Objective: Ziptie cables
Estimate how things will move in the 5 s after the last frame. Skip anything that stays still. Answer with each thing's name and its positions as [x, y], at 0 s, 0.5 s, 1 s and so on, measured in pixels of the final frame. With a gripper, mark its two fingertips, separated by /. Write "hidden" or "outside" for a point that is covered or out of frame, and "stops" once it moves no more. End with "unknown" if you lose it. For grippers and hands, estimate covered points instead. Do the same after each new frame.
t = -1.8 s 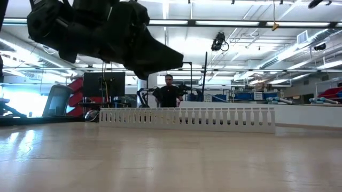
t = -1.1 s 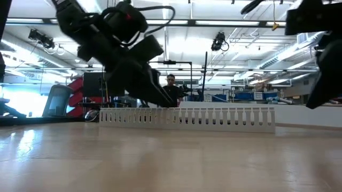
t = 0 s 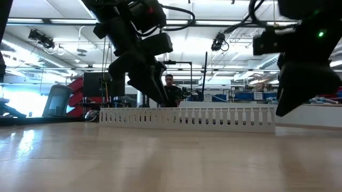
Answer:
long white duct cover: [270, 114] [270, 115] [273, 102] [276, 89] [282, 74] [300, 59] stops
robot's left gripper: [166, 101]/[162, 103] [168, 99]/[165, 100] [166, 99]/[163, 101] [170, 87]/[167, 89] [189, 71]/[188, 72] [202, 88]/[202, 91] [216, 75]/[217, 71] [241, 95]/[239, 94] [244, 106]/[245, 106] [245, 104]/[248, 105] [240, 120]/[244, 122]
robot's right gripper: [280, 113]/[279, 97] [274, 125]/[272, 110] [270, 126]/[268, 116] [265, 112]/[265, 104] [286, 80]/[287, 77] [307, 65]/[309, 64] [309, 66]/[310, 63] stops

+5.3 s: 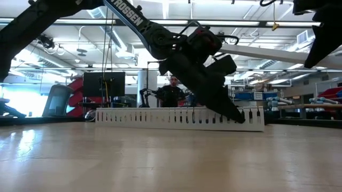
white slotted cable duct: [178, 118] [162, 118] [150, 117] [135, 116] [122, 117] stops
long white duct cover: [301, 59] [297, 57] [292, 89] [285, 92] [278, 93] [262, 110] [262, 115] [265, 116] stops
robot's left gripper: [240, 121]/[242, 121] [215, 124]/[211, 124] [198, 125]/[193, 123] [189, 120]/[186, 120] [176, 119]/[172, 120] stops
robot's right gripper: [309, 66]/[311, 63] [307, 63]/[308, 65] [311, 94]/[309, 96] [286, 93]/[283, 95] [284, 95]/[280, 101] [275, 114]/[271, 120] [271, 118]/[268, 123] [279, 121]/[276, 127] [275, 118]/[271, 126] [259, 103]/[256, 109] [269, 58]/[269, 60]

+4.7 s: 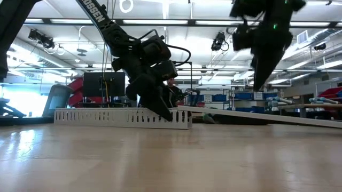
long white duct cover: [266, 117] [266, 117] [267, 117] [267, 117] [267, 117] [265, 114] [262, 107] stops
robot's left gripper: [175, 120]/[170, 120] [175, 120]/[170, 120] [178, 118]/[174, 118] [176, 120]/[172, 120] [178, 120]/[172, 120] [180, 119]/[174, 120] [180, 119]/[175, 120] [180, 119]/[176, 120] [181, 118]/[177, 118] [179, 115]/[175, 115] [167, 118]/[161, 116]
robot's right gripper: [256, 88]/[254, 92] [260, 44]/[263, 46] [227, 75]/[228, 75] [199, 94]/[199, 94] [191, 101]/[191, 101] [184, 111]/[184, 111] [180, 112]/[180, 112] stops

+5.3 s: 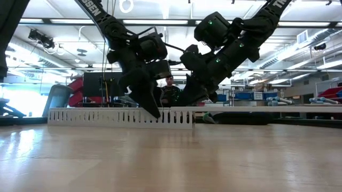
robot's left gripper: [164, 120]/[158, 117] [164, 121]/[159, 119] [167, 120]/[162, 118] [168, 119]/[164, 117] [169, 119]/[164, 117] [168, 119]/[164, 117] [171, 117]/[166, 115] [160, 112]/[154, 109] [146, 126]/[140, 124] [158, 119]/[152, 116] [158, 117]/[154, 116]
robot's right gripper: [181, 114]/[181, 114] [181, 113]/[181, 113] [177, 111]/[177, 111] [177, 77]/[177, 77] [187, 112]/[187, 112] [175, 104]/[175, 104] stops

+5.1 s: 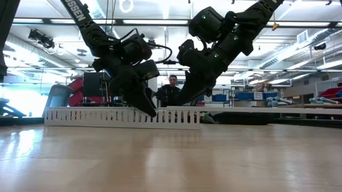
long white duct cover: [258, 110] [248, 108] [247, 109] [248, 109] [248, 109] [249, 109] [249, 109] [244, 109] [237, 109] [238, 109] [241, 109]
robot's left gripper: [159, 117]/[155, 115] [161, 116]/[157, 114] [159, 118]/[155, 115] [156, 114]/[152, 111] [140, 125]/[135, 124] [149, 118]/[145, 116] [149, 118]/[146, 117] [150, 118]/[147, 116] [150, 118]/[147, 115] [146, 113]/[142, 111] [136, 109]/[132, 107]
robot's right gripper: [176, 104]/[176, 104] [160, 103]/[160, 103] [159, 87]/[159, 87] [162, 90]/[162, 90] [170, 99]/[170, 99] [172, 101]/[172, 101] [172, 101]/[172, 101] [164, 110]/[164, 110] [159, 108]/[159, 108] [161, 110]/[161, 110] [161, 110]/[161, 110]

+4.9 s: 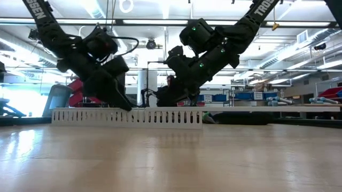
white slotted cable duct: [126, 118] [125, 118] [122, 118] [123, 117] [123, 117] [122, 117] [121, 117] [117, 117] stops
long white duct cover: [241, 109] [241, 109] [236, 109] [233, 109] [225, 109] [223, 109] [219, 109] [215, 109] [213, 109] [203, 109] [196, 109]
robot's left gripper: [134, 111]/[130, 110] [136, 112]/[131, 111] [135, 115]/[131, 114] [136, 113]/[133, 112] [136, 113]/[133, 112] [136, 114]/[133, 112] [133, 106]/[130, 104] [120, 113]/[116, 111] [119, 114]/[115, 113] [119, 113]/[117, 112] [120, 112]/[118, 111]
robot's right gripper: [161, 110]/[161, 110] [161, 110]/[161, 110] [160, 109]/[160, 109] [149, 105]/[149, 105] [137, 65]/[137, 65] [166, 84]/[166, 84] [165, 84]/[165, 84] [164, 83]/[164, 83] [162, 82]/[162, 82] [154, 106]/[154, 106] [122, 104]/[122, 104]

